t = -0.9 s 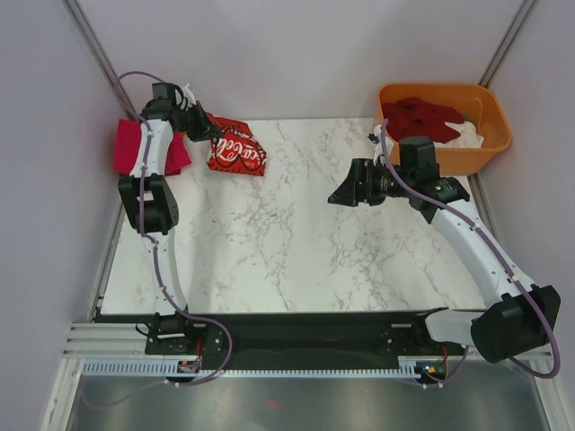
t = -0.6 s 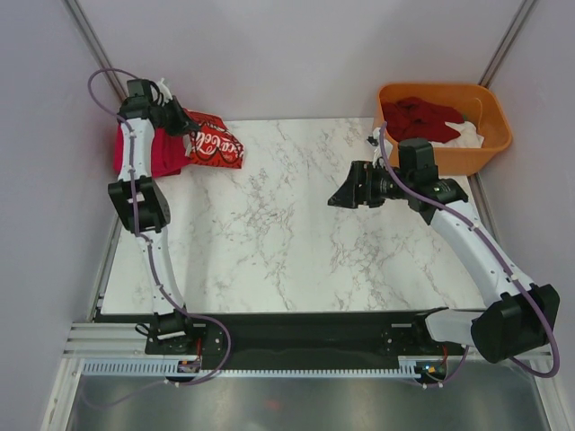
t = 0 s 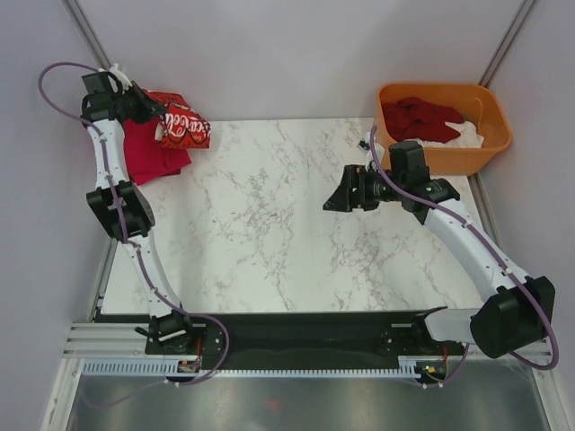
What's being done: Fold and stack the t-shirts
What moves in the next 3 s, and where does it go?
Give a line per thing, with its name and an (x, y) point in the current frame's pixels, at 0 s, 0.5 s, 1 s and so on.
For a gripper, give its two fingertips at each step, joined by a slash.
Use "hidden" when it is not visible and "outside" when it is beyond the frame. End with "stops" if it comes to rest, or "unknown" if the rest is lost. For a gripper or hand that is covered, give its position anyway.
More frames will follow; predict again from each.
red Coca-Cola t-shirt: (179, 122) (151, 115) (147, 136) (143, 140) stops
robot's left gripper: (167, 110)/(167, 110) (133, 102)/(133, 102) (123, 137)/(129, 130) (111, 153)/(126, 137) (94, 174)/(101, 157) (135, 166)/(147, 146) (184, 185)/(207, 179)

